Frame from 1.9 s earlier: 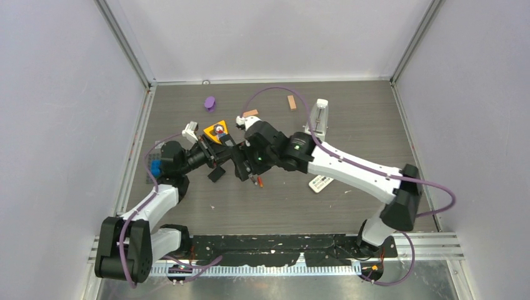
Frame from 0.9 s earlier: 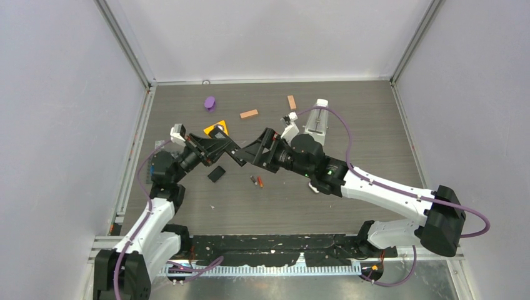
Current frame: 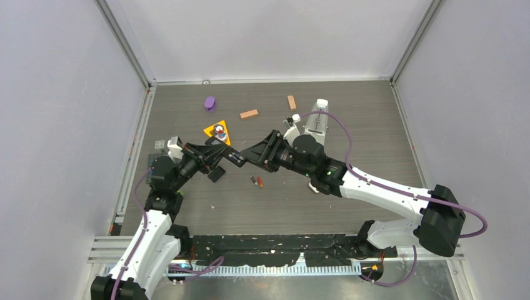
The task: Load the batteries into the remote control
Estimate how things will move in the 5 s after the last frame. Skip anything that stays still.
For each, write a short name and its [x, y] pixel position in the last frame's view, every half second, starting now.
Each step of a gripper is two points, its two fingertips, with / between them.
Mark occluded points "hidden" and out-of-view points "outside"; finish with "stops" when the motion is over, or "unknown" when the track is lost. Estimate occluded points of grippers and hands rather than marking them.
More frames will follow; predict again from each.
black remote control: [226, 151] [226, 151] [225, 152] [227, 151] [226, 152] [201, 160] [184, 168] [184, 169] [194, 168] [204, 166] [207, 166]
black battery cover: [216, 174] [216, 174] [216, 174] [216, 174] [216, 174] [216, 174] [216, 174] [225, 172] [245, 166] [268, 173] [280, 185]
robot's left gripper: [226, 147]/[225, 144] [227, 147]/[226, 144] [226, 147]/[225, 145] [228, 146]/[228, 144] [225, 146]/[225, 145] [201, 156]/[203, 155] [177, 163]/[179, 161] [178, 166]/[180, 164] [184, 166]/[186, 164] [203, 161]/[204, 160] [206, 161]/[208, 159]
robot's right gripper: [241, 154]/[246, 158] [242, 156]/[245, 159] [243, 158]/[245, 160] [242, 161]/[252, 166] [240, 160]/[255, 165] [235, 147]/[249, 144] [222, 172]/[234, 163] [220, 171]/[225, 167] [230, 167]/[231, 166] [278, 171]/[279, 171] [284, 184]/[295, 186]

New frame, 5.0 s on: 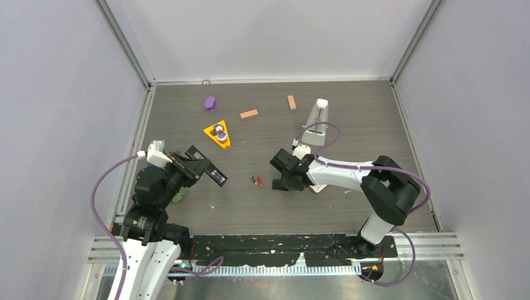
black remote control: [207, 166] [207, 166] [199, 165] [196, 165] [195, 165] [195, 165] [195, 164] [201, 163] [212, 165] [226, 168] [227, 164]
black battery cover: [280, 185] [280, 185] [280, 185] [280, 185] [280, 185] [280, 185] [280, 185] [281, 182] [285, 165] hidden hidden
robot's left gripper: [206, 161]/[208, 159] [206, 160]/[207, 159] [197, 159]/[199, 158] [195, 160]/[196, 159] [194, 160]/[196, 158] [193, 160]/[195, 158] [193, 160]/[195, 158] [201, 158]/[203, 157] [212, 160]/[214, 159] [227, 164]/[229, 163] [238, 164]/[239, 162]
robot's right gripper: [285, 184]/[294, 186] [281, 181]/[295, 176] [279, 186]/[285, 171] [281, 191]/[284, 176] [279, 188]/[283, 173] [282, 187]/[286, 174] [285, 186]/[288, 177] [289, 178]/[289, 178] [291, 163]/[291, 163] [276, 163]/[277, 162] [265, 166]/[265, 165]

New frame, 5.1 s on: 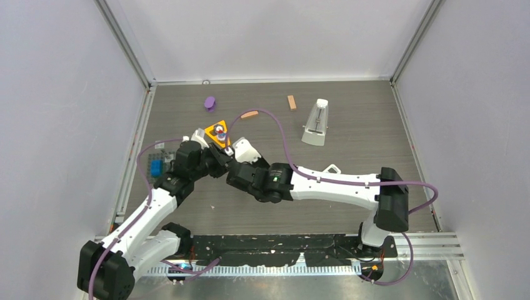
black remote control: [227, 162] [230, 158] [234, 158] [238, 155] [233, 165] [230, 167] [228, 167] [227, 167] [227, 167] [227, 166] [229, 152]
black battery cover: hidden hidden hidden hidden hidden hidden hidden [280, 185] [279, 188] [271, 174] [263, 148]
robot's left gripper: [238, 162]/[239, 161] [239, 156]/[240, 155] [239, 155]/[240, 154] [239, 153]/[240, 151] [231, 161]/[233, 159] [229, 161]/[231, 160] [228, 162]/[229, 161] [226, 163]/[228, 161] [226, 163]/[227, 161] [225, 161]/[227, 159] [228, 146]/[228, 144]
robot's right gripper: [264, 168]/[264, 167] [260, 169]/[261, 168] [255, 171]/[255, 170] [251, 174]/[252, 172] [272, 178]/[282, 172] [280, 181]/[289, 174] [280, 186]/[287, 180] [277, 187]/[284, 179] [279, 192]/[281, 190] [271, 179]/[271, 179] [257, 145]/[257, 145]

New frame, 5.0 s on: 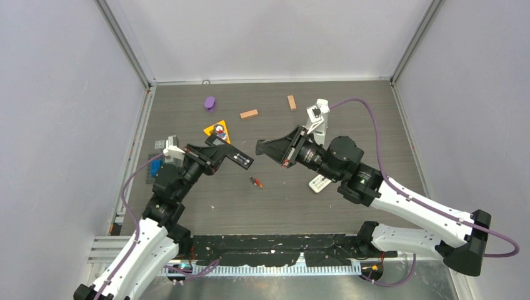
black remote control: [229, 152] [224, 139] [223, 138] [226, 137] [226, 137] [224, 137] [222, 137] stops
black battery cover: [263, 148] [243, 144] [248, 137] [242, 144] [241, 144] [239, 142] [236, 139] [237, 135] [239, 134] [239, 136] [243, 138]
robot's left gripper: [228, 146]/[228, 144] [224, 133]/[222, 131] [221, 130]/[219, 129] stops
robot's right gripper: [258, 145]/[258, 145] [240, 142]/[240, 143] [245, 136]/[245, 136] [248, 143]/[247, 143] [249, 141]/[249, 141] [247, 137]/[247, 137] [245, 134]/[244, 134] [246, 131]/[245, 132] [247, 130]/[246, 131] [244, 136]/[244, 136] [246, 139]/[245, 139]

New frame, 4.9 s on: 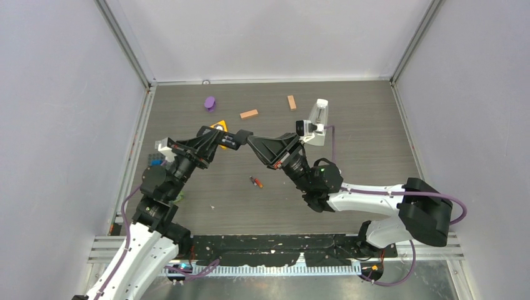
black remote control: [219, 138] [220, 137] [221, 137] [220, 137] [220, 138] [219, 138] [220, 138] [221, 138] [221, 137] [221, 139] [211, 153]
black battery cover: [244, 137] [239, 139] [234, 142] [231, 146] [233, 142] [233, 139] [235, 137] [239, 136] [240, 136] [243, 168] [241, 184]
robot's left gripper: [219, 132]/[216, 129] [218, 130]/[216, 128] [219, 131]/[216, 129] [219, 131]/[217, 129] [219, 133]/[217, 130] [219, 132]/[217, 130] [219, 132]/[217, 130] [220, 132]/[218, 130] [221, 132]/[218, 130] [220, 134]/[218, 131] [210, 146]/[209, 143]
robot's right gripper: [248, 138]/[247, 138] [239, 136]/[238, 136] [242, 143]/[242, 143] [241, 146]/[240, 146] [241, 142]/[241, 142] [241, 134]/[240, 135] [244, 134]/[243, 134] [249, 135]/[249, 135] [248, 137]/[247, 138] [243, 143]/[243, 143] [255, 148]/[256, 149]

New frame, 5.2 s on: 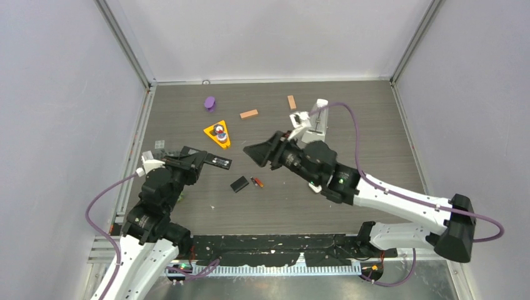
black remote control: [206, 158] [177, 163] [168, 160] [163, 156] [161, 156] [160, 156] [159, 157] [157, 157] [163, 158] [184, 158] [204, 157]
black battery cover: [239, 184] [239, 184] [239, 184] [239, 184] [239, 184] [238, 184] [238, 184] [238, 185] [240, 182] [244, 172] [250, 161]
robot's left gripper: [204, 154]/[204, 151] [173, 160]/[174, 157] [168, 156]/[170, 154] [161, 152]/[164, 150] [160, 151]/[163, 149] [159, 151]/[161, 149] [157, 152]/[159, 150] [155, 152]/[157, 150] [154, 153]/[156, 151] [178, 155]/[181, 153] [207, 151]/[209, 150]
robot's right gripper: [245, 149]/[254, 147] [256, 188]/[260, 171] [247, 184]/[242, 168] [243, 186]/[235, 171] [247, 189]/[239, 175] [245, 187]/[238, 176] [248, 187]/[240, 176] [245, 187]/[240, 178] [249, 191]/[245, 182] [244, 183]/[244, 172] [255, 171]/[261, 160]

